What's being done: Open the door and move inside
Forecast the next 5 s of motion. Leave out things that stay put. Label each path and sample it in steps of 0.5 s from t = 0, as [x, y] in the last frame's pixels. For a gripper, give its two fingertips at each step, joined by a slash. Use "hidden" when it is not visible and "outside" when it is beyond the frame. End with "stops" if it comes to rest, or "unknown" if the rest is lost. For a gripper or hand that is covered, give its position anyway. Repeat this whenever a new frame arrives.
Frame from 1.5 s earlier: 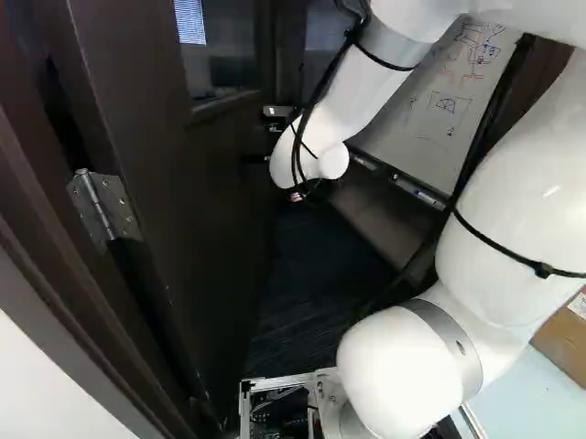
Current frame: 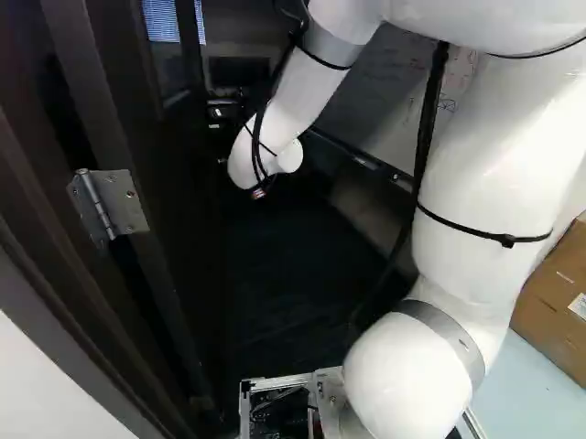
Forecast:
dark brown door: [156, 176] [145, 177] [134, 178] [123, 179] [120, 180] stops
robot's right gripper: [193, 160]/[230, 153] [175, 163]/[213, 153] [157, 165]/[195, 153] [138, 168]/[178, 154] [140, 168]/[179, 154] [156, 168]/[194, 155] [174, 166]/[211, 154] [192, 164]/[229, 154] [210, 161]/[247, 154] [228, 159]/[264, 154] [246, 156]/[282, 154]

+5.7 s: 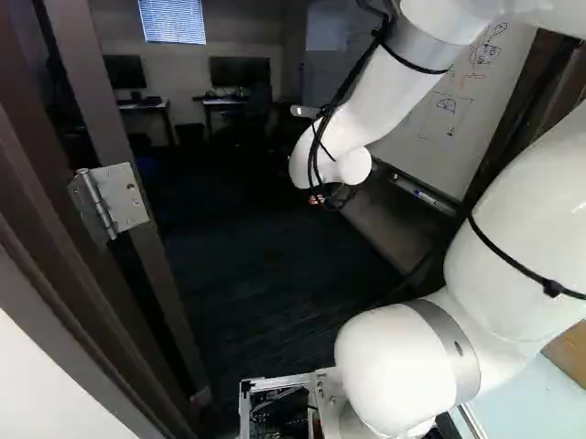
dark brown door: [117, 181] [117, 181] [117, 181] [117, 181] [108, 189] [86, 208] [70, 243] [59, 289] [52, 317] [46, 342] [45, 359]
robot's right gripper: [271, 153]/[306, 155] [287, 151]/[323, 156] [292, 154]/[328, 155] stops

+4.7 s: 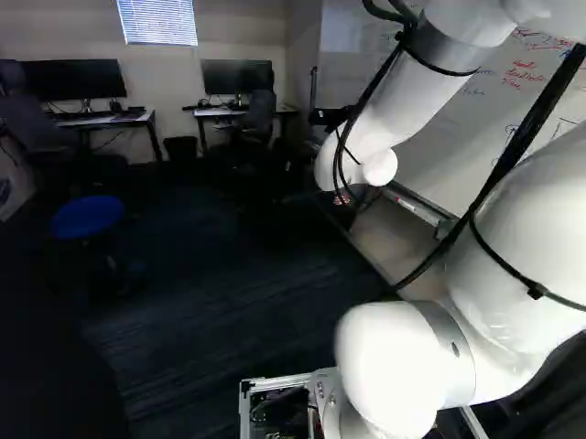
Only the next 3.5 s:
dark brown door: [44, 351] [45, 364] [45, 379] [40, 397] [31, 410] stops
robot's right gripper: [293, 155]/[329, 155] [293, 155]/[329, 155] [293, 155]/[329, 155] [293, 155]/[329, 155] [293, 155]/[329, 155] [293, 157]/[329, 157] [294, 167]/[331, 166] [298, 183]/[336, 182]

